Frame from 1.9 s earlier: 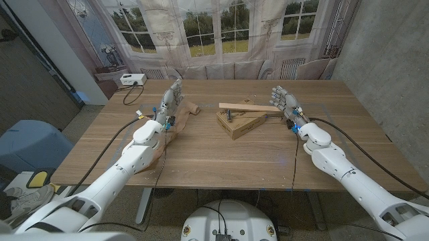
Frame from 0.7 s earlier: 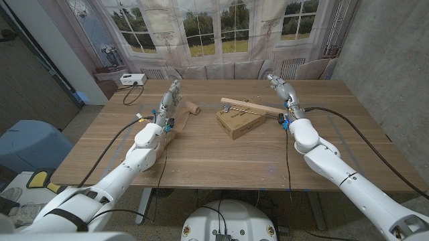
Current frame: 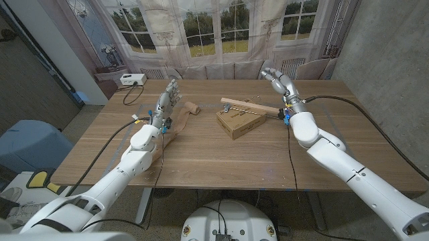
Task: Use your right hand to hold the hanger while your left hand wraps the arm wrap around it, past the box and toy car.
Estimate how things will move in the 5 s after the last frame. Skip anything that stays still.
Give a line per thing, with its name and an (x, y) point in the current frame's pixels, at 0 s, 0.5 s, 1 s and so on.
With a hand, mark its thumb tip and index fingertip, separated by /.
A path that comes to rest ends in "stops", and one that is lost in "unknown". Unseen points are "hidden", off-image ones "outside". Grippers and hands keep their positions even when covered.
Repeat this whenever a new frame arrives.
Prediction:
right robot hand: (262, 74)/(265, 69) (262, 78)/(267, 71) (262, 84)/(267, 77) (262, 89)/(267, 83) (263, 94)/(268, 87) (265, 97)/(270, 91) (267, 101)/(273, 96) (269, 106)/(275, 99) (269, 109)/(275, 102) (268, 112)/(274, 103) (267, 113)/(274, 104)

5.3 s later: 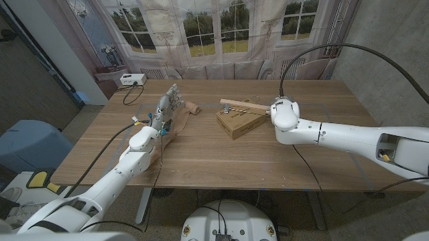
wooden clip hanger: (254, 108) (254, 108) (257, 110) (259, 108) (258, 106) (255, 102) (251, 97) (247, 91) stops
left robot hand: (184, 101)/(176, 84) (183, 102)/(175, 84) (183, 102)/(175, 84) (183, 102)/(175, 84) (183, 102)/(174, 84) (182, 101)/(175, 84) (180, 101)/(175, 83) (178, 100)/(176, 82) (181, 97)/(177, 83) (184, 94)/(178, 85) (190, 94)/(181, 86)
right robot hand: (267, 114)/(273, 104) (266, 114)/(273, 105) (267, 114)/(273, 106) (267, 114)/(273, 107) (267, 112)/(275, 105) (264, 109)/(273, 101) (261, 105)/(270, 97) stops

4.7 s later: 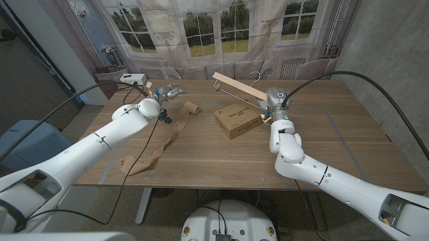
wooden clip hanger: (246, 91) (248, 92) (249, 94) (251, 95) (253, 97) (254, 99) stops
left robot hand: (186, 92)/(178, 85) (193, 95)/(183, 86) (197, 100)/(189, 91) (198, 105)/(193, 96) (195, 110)/(194, 102) (192, 113)/(193, 104) (190, 114)/(192, 105) (191, 114)/(193, 105) (191, 114)/(193, 105) (192, 113)/(194, 105) (195, 110)/(197, 102)
right robot hand: (259, 102)/(268, 93) (261, 103)/(270, 94) (263, 104)/(272, 96) (264, 106)/(273, 98) (266, 107)/(275, 100) (266, 108)/(276, 101) stops

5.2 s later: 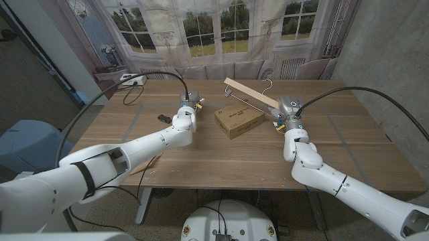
wooden clip hanger: (256, 99) (256, 96) (254, 94) (248, 91) (235, 87) (224, 85) (217, 85) (214, 84) (210, 82) (205, 85) (200, 88)
beige arm wrap: (166, 137) (170, 131) (174, 125) (179, 118) (184, 111) (189, 103) (192, 96) (199, 90) (200, 84) (198, 79) (196, 75)
left robot hand: (197, 108)/(198, 101) (202, 99)/(202, 90) (205, 91)/(204, 82) (208, 84)/(206, 73) (213, 78)/(209, 63) (215, 70)/(213, 54) (215, 62)/(214, 47) (217, 55)/(216, 39) (216, 46)/(214, 29) (216, 37)/(213, 20) (216, 29)/(212, 11)
right robot hand: (269, 108)/(279, 102) (269, 106)/(279, 99) (268, 104)/(277, 97) (262, 102)/(271, 94) (250, 99)/(258, 90) (241, 98)/(248, 88) (235, 96)/(242, 87) (234, 95)/(241, 85) (229, 94)/(235, 83) (225, 96)/(230, 83) (221, 97)/(224, 84)

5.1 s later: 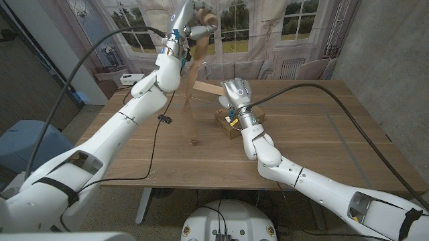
wooden clip hanger: (199, 88) (200, 88) (200, 87) (200, 86) (200, 83) (199, 80) (205, 74) (212, 67) (221, 62) (228, 59) (230, 57)
beige arm wrap: (196, 74) (197, 71) (199, 69) (200, 67) (197, 69) (194, 71) (197, 72) (201, 72) (206, 73) (211, 73) (219, 76)
left robot hand: (217, 27)/(212, 9) (212, 24)/(209, 6) (208, 20)/(206, 4) (204, 16)/(203, 2) (192, 27)/(191, 16) (180, 38)/(178, 29) (174, 48)/(171, 44) (170, 58)/(166, 59) (176, 69)/(171, 68) (185, 80)/(180, 77) (202, 91)/(207, 84)
right robot hand: (220, 98)/(223, 84) (221, 98)/(224, 84) (222, 97)/(225, 84) (223, 97)/(226, 84) (224, 96)/(228, 83) (226, 96)/(230, 82) (231, 92)/(236, 78) (236, 86)/(243, 74) (241, 84)/(250, 71) (246, 81)/(256, 69) (247, 80)/(257, 68)

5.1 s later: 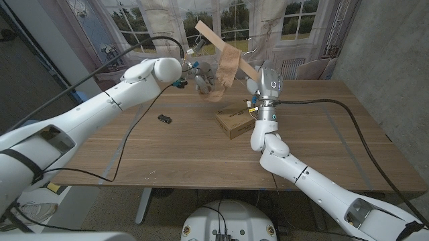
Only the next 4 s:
wooden clip hanger: (231, 57) (237, 55) (240, 56) (240, 57) (241, 58) (241, 60) (239, 62) (232, 69) (226, 77)
beige arm wrap: (221, 76) (226, 76) (229, 76) (234, 77) (236, 75) (236, 71) (232, 66) (227, 62) (222, 58)
left robot hand: (206, 93)/(212, 85) (211, 98)/(218, 88) (215, 99)/(221, 86) (223, 99)/(230, 87) (230, 97)/(235, 83) (232, 89)/(235, 74) (228, 75)/(231, 62) (227, 61)/(231, 49) (227, 48)/(228, 36)
right robot hand: (247, 80)/(257, 68) (252, 80)/(262, 68) (254, 81)/(264, 69) (255, 81)/(264, 70) (255, 82)/(264, 71) (255, 83)/(264, 72) (253, 84)/(262, 73) (248, 88)/(257, 76) (244, 93)/(252, 80)

